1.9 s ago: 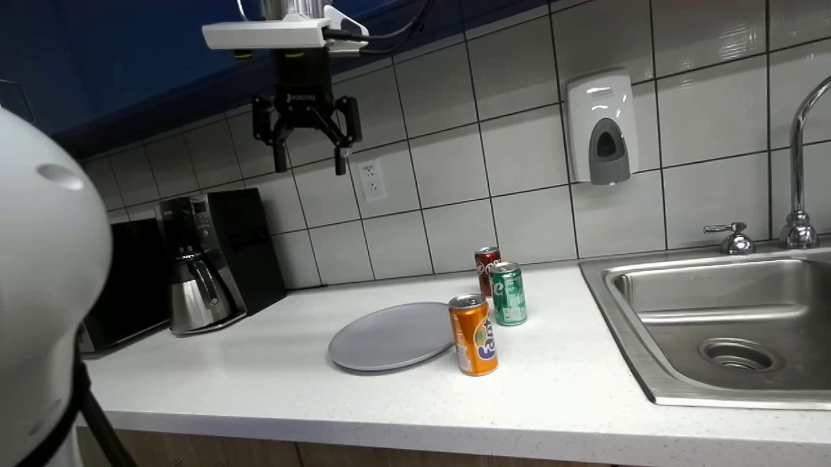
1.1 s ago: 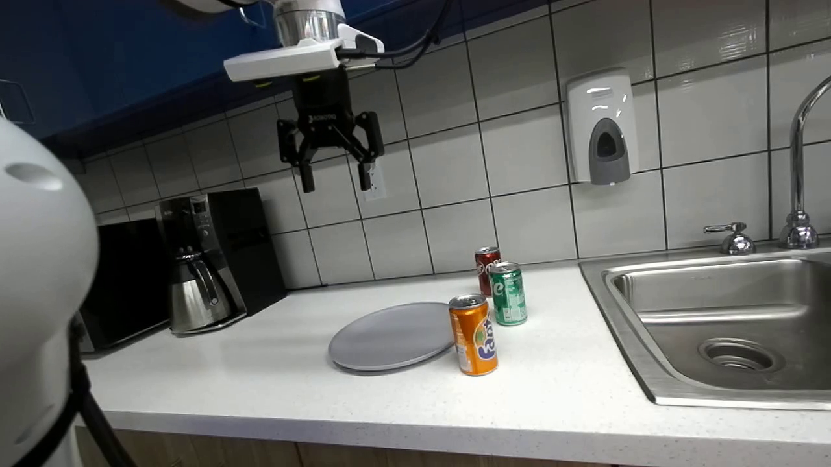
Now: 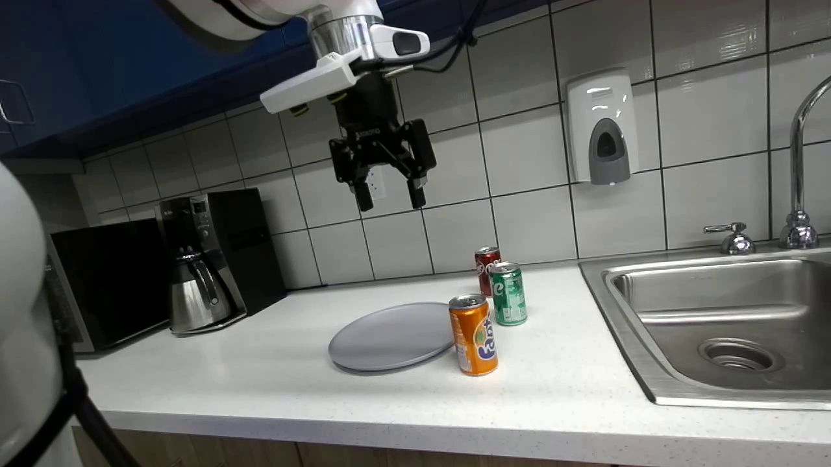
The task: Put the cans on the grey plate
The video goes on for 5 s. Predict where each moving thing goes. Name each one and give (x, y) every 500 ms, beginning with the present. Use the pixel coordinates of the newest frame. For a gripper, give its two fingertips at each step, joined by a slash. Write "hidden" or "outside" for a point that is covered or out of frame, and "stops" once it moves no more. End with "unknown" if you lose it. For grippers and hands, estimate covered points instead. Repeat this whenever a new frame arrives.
orange Fanta can: (474, 336) (474, 336) (474, 336) (474, 336) (474, 336) (474, 336) (474, 336) (474, 336) (474, 336) (467, 336) (453, 320)
gripper: (420, 206)/(370, 210) (447, 225)/(397, 226) (465, 259)/(415, 257) (478, 279)/(428, 274) (484, 293)/(434, 286) (490, 305)/(440, 298) (497, 312)/(448, 305) (495, 318)/(446, 311) (493, 320)/(448, 313) (483, 327)/(452, 322) (470, 307)/(439, 304)

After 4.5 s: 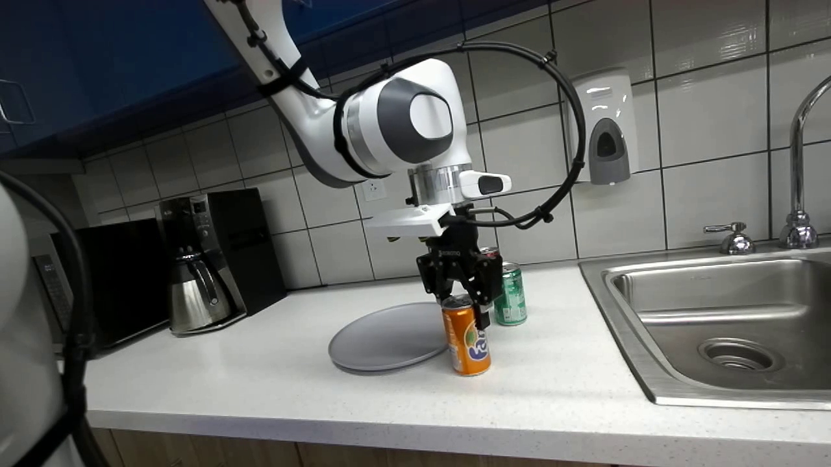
orange Fanta can: (466, 336) (451, 319) (425, 303) (404, 292) (394, 290) (390, 294) stops
gripper: (483, 327)/(451, 322) (468, 306)/(438, 303) (440, 290)/(412, 290) (415, 279)/(388, 281) (405, 279)/(380, 281) (402, 285)/(378, 287) (398, 288)/(374, 290) (402, 276)/(368, 279) (413, 248)/(379, 251) (435, 232)/(401, 235) (468, 234)/(430, 237)

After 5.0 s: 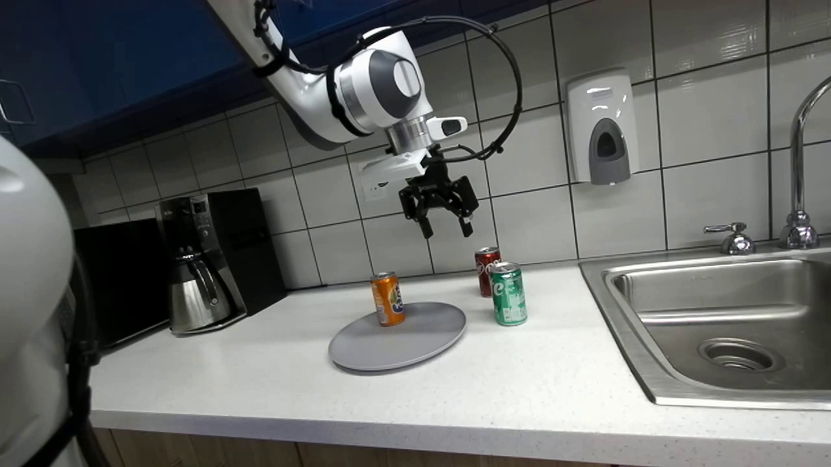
green soda can: (508, 294) (508, 294) (508, 294) (508, 294) (508, 294) (508, 294) (508, 294) (508, 294) (508, 294) (507, 292) (494, 284)
gripper: (468, 234)/(430, 237) (491, 242)/(450, 244) (501, 248)/(460, 249) (508, 256)/(466, 257) (513, 262)/(472, 260) (519, 270)/(478, 268) (522, 275)/(482, 272) (524, 279)/(484, 275) (520, 283)/(494, 280) (521, 282)/(494, 279) (511, 272)/(485, 270)

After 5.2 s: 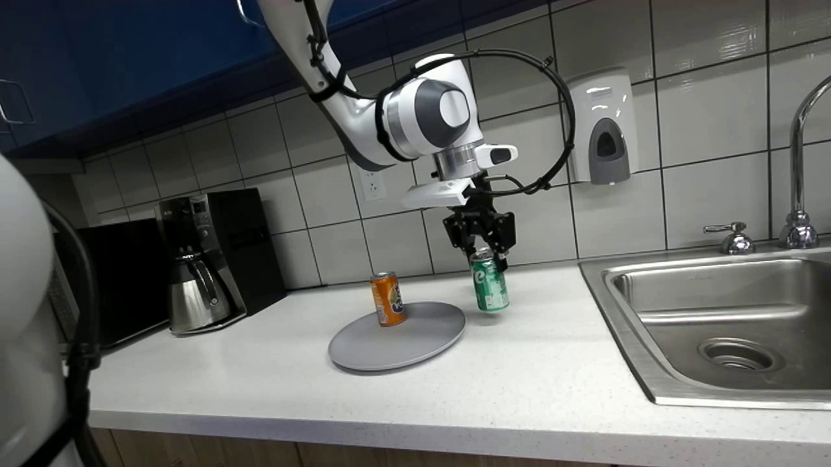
green soda can: (488, 280) (465, 279) (443, 278) (426, 283) (420, 289) (417, 299) stops
gripper: (503, 271)/(477, 269) (481, 265)/(455, 263) (455, 267)/(430, 266) (438, 271)/(413, 271) (433, 277)/(407, 277) (428, 284)/(403, 284) (434, 275)/(396, 276) (439, 262)/(402, 263) (456, 249)/(418, 251) (473, 243)/(436, 245) (485, 245)/(448, 247)

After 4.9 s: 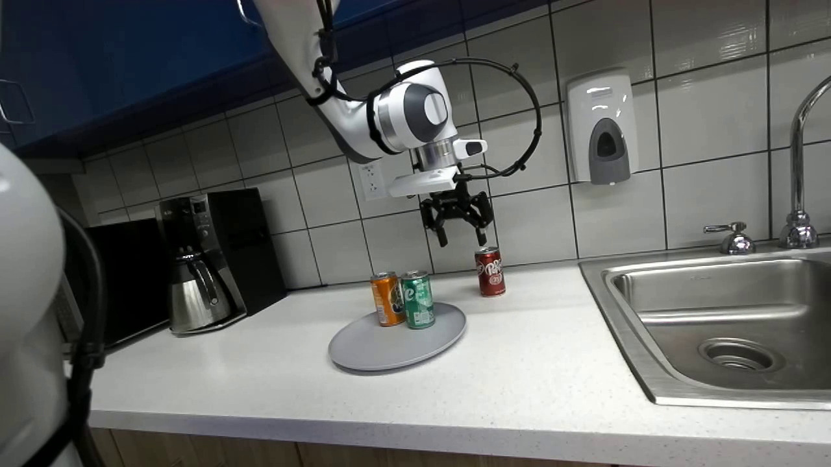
dark red Dr Pepper can: (490, 271) (490, 271) (490, 271) (490, 271) (490, 271) (490, 271) (490, 272) (487, 269) (475, 269) (461, 273) (449, 274)
gripper: (483, 244)/(446, 246) (491, 247)/(455, 249) (500, 249)/(464, 251) (504, 254)/(468, 257) (508, 257)/(473, 259) (509, 258)/(473, 260) (502, 263)/(479, 264) (500, 261)/(476, 262) (487, 257)/(463, 259) (472, 263)/(447, 264) (461, 263)/(435, 262)

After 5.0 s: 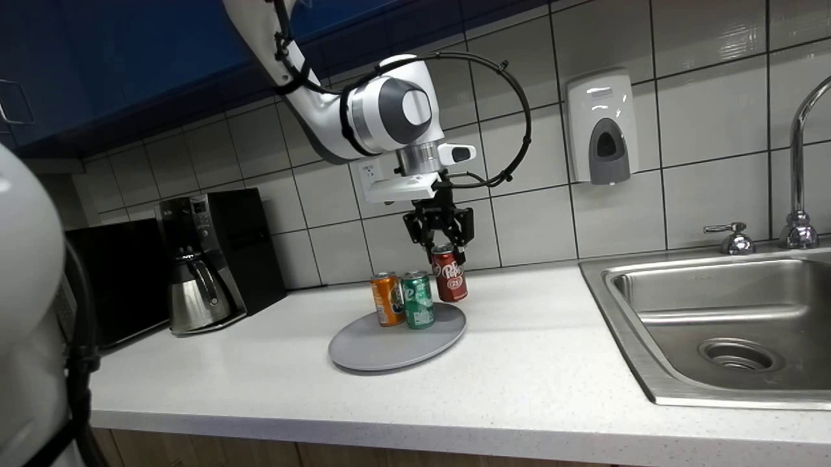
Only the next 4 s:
dark red Dr Pepper can: (449, 274) (439, 277) (414, 286) (388, 294) (382, 306) (381, 319) (380, 327) stops
gripper: (461, 263)/(435, 262) (452, 266)/(426, 264) (428, 272)/(402, 270) (399, 282)/(372, 280) (391, 296)/(365, 294) (391, 307)/(364, 306) (397, 304)/(358, 302) (398, 281)/(358, 280) (396, 273)/(356, 272)

